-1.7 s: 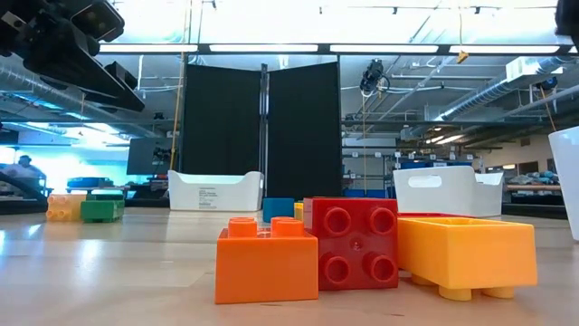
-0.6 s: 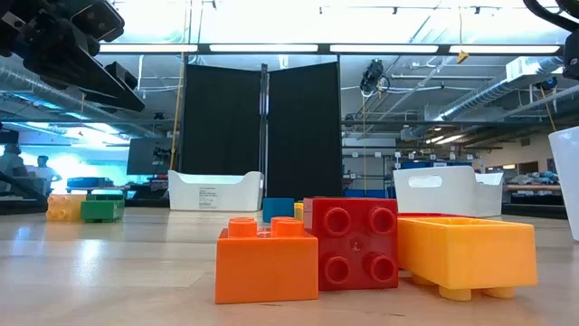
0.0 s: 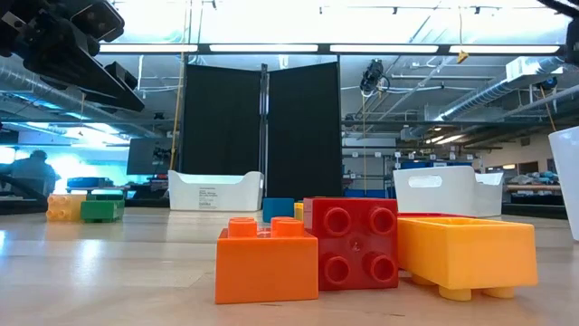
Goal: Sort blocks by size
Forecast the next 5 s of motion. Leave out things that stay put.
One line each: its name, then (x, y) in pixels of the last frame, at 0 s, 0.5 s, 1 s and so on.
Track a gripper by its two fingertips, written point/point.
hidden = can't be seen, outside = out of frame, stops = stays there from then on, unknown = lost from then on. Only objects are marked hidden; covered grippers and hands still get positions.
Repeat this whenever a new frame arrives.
robot's left gripper: (142, 108)/(122, 95) (147, 106)/(124, 100) (153, 95)/(129, 91) (172, 45)/(152, 30) (186, 31)/(179, 14) (196, 35)/(199, 18) (210, 54)/(221, 39) (232, 34)/(243, 17) (228, 42)/(247, 9) (207, 54)/(229, 26) (54, 83)/(35, 43)
robot's right gripper: outside outside outside outside (498, 44)/(498, 44) (426, 54)/(426, 54) (413, 102)/(413, 103) (408, 101)/(408, 101) (401, 101)/(401, 102) stops

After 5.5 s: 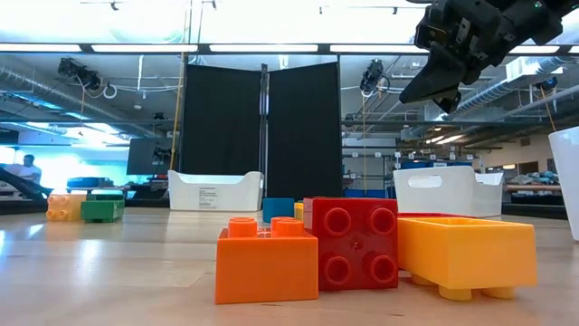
green toy block: hidden hidden hidden hidden hidden hidden (31, 71) (208, 110) (282, 117) (355, 123) (420, 135)
robot's left gripper: outside outside outside outside outside outside (57, 77)/(36, 90) (210, 112)/(219, 121) (301, 101)/(313, 100) (372, 101)/(382, 100) (421, 137)/(432, 137)
robot's right gripper: (400, 100)/(400, 101) (400, 100)/(400, 101) (399, 99)/(399, 100) (399, 99)/(399, 100) (399, 99)/(399, 100) (398, 99)/(398, 100) (401, 94)/(401, 95) (407, 89)/(407, 89) (427, 89)/(427, 89) (423, 93)/(423, 94) (431, 89)/(431, 90)

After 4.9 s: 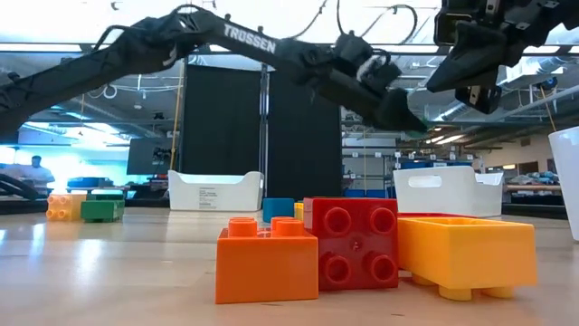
green toy block: (414, 128) (423, 146) (425, 156) hidden hidden hidden hidden hidden hidden hidden hidden
robot's left gripper: (417, 129)/(428, 129) (427, 158)/(439, 158) (422, 158)/(438, 160) (421, 157)/(435, 159) (402, 118)/(409, 117) (358, 124)/(358, 124) (329, 116)/(329, 116) (247, 91)/(247, 91) (207, 102)/(207, 102) (204, 113)/(204, 113) (193, 87)/(193, 87)
robot's right gripper: (429, 89)/(429, 91) (433, 92)/(433, 93) (434, 93)/(434, 94) (434, 94)/(434, 95) (434, 93)/(434, 96) (434, 98)/(434, 99) (435, 100)/(435, 102) (428, 95)/(428, 99) (415, 86)/(415, 86) (403, 62)/(403, 62) (359, 69)/(360, 71)

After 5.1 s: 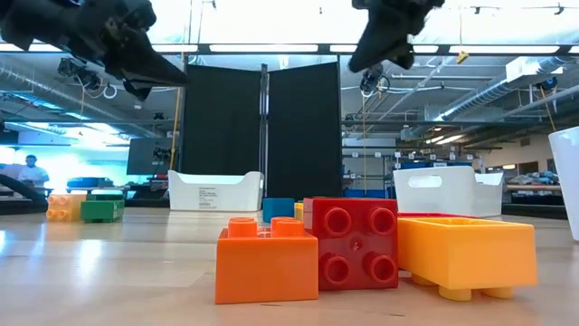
long green toy block: hidden hidden hidden hidden (381, 199) (392, 203) (410, 209) (429, 215) (432, 216) (436, 216) (447, 214)
robot's left gripper: (190, 82)/(190, 82) (180, 92)/(180, 92) stops
robot's right gripper: (349, 72)/(350, 74) (324, 122)/(331, 127) (315, 139)/(331, 146) (326, 156)/(347, 163) (329, 198)/(353, 202) (337, 206)/(357, 208) (344, 207)/(362, 209) (345, 207)/(371, 209) (388, 198)/(392, 206) (427, 203)/(409, 204) (448, 229)/(432, 227)

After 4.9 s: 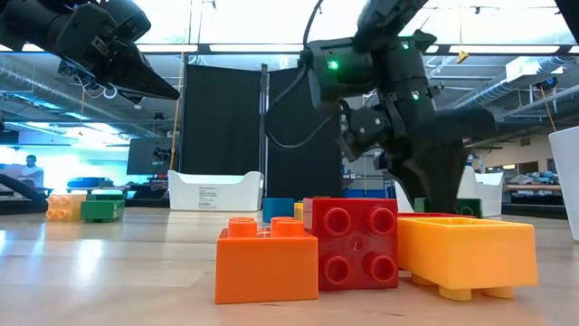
long green toy block: (448, 214) (446, 214) (418, 171) (408, 143) (426, 137) (441, 131) hidden hidden hidden hidden hidden
robot's left gripper: (178, 96)/(178, 96) (178, 96)/(178, 96) (178, 96)/(178, 96) (178, 95)/(178, 95) (179, 94)/(179, 94) (181, 91)/(180, 91) (181, 91)/(180, 91) (181, 91)/(180, 91) (181, 91)/(180, 91) (181, 91)/(180, 91) (189, 72)/(189, 72)
robot's right gripper: (446, 225)/(429, 223) (439, 230)/(433, 229) (415, 202)/(413, 202) (372, 115)/(376, 118) (388, 100)/(395, 101) (440, 148)/(447, 147) (454, 190)/(461, 189) (453, 200)/(466, 198) (449, 197)/(466, 195) (435, 166)/(460, 164) (422, 118)/(450, 122)

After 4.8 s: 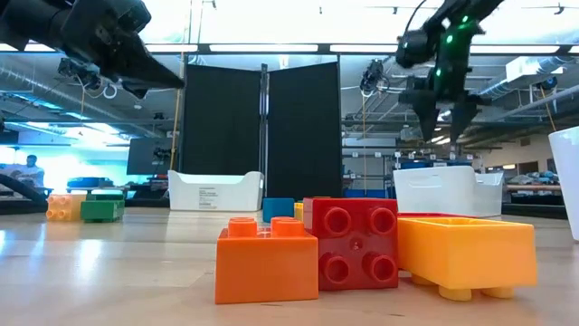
robot's left gripper: (184, 84)/(184, 84) (190, 76)/(189, 74) (191, 80)/(188, 74) (196, 69)/(194, 63) (205, 65)/(204, 57) (209, 55)/(209, 43) (209, 59)/(209, 42) (207, 60)/(204, 44) (208, 54)/(206, 40) (230, 48)/(230, 31) (272, 4)/outside
robot's right gripper: (426, 140)/(452, 139) (412, 97)/(441, 107) (412, 111)/(443, 120) (429, 119)/(455, 127) (424, 117)/(444, 124) (419, 115)/(439, 123) (416, 113)/(435, 122) (415, 113)/(434, 122) (417, 113)/(433, 122) (427, 114)/(436, 122) (442, 115)/(448, 124)

